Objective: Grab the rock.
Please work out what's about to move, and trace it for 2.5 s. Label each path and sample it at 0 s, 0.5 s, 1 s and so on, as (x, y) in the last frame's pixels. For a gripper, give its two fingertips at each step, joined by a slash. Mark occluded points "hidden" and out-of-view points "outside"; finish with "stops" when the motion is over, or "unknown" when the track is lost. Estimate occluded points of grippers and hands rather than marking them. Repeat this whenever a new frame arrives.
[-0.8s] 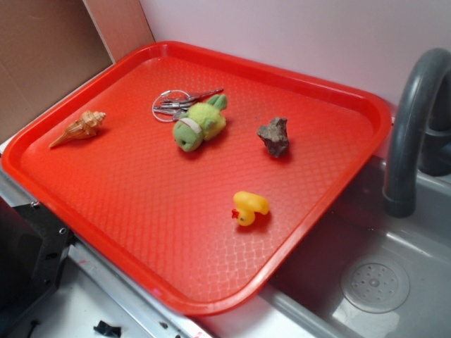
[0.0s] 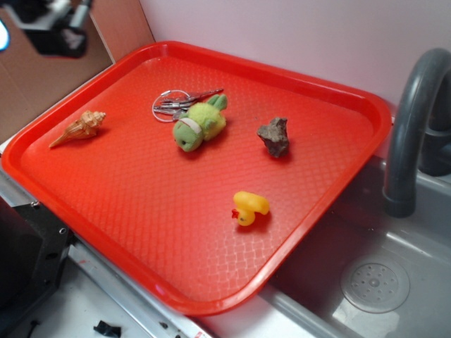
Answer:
gray-brown rock: (274, 137) (274, 137) (274, 137) (275, 137) (266, 126) (242, 97)
robot's right gripper: (2, 40)/(60, 45) (124, 85)/(189, 77) (225, 117)/(286, 107) (263, 139)/(323, 136) (271, 153)/(316, 151) (244, 123)/(290, 129)

